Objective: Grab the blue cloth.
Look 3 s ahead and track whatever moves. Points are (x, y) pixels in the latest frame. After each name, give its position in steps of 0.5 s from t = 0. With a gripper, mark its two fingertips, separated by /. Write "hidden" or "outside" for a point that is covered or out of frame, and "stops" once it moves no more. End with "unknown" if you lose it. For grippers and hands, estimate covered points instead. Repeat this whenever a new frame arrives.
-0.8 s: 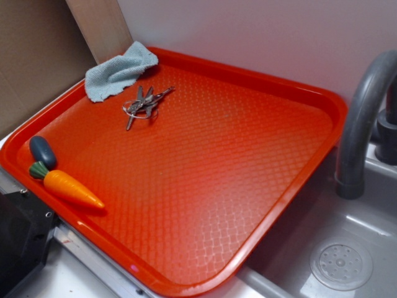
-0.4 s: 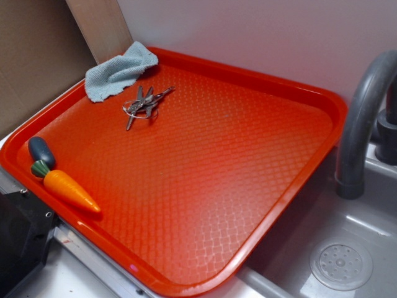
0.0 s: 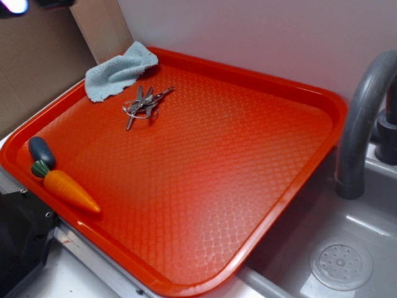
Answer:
blue cloth: (120, 72) (120, 72) (120, 72) (120, 72) (115, 73) (124, 65) (122, 63)
robot's right gripper: (27, 6)/outside (114, 43)/(149, 31) (115, 43)/(150, 31) (123, 62)/(157, 56) (118, 67)/(151, 67) (136, 63)/(160, 64) (136, 67)/(147, 67)

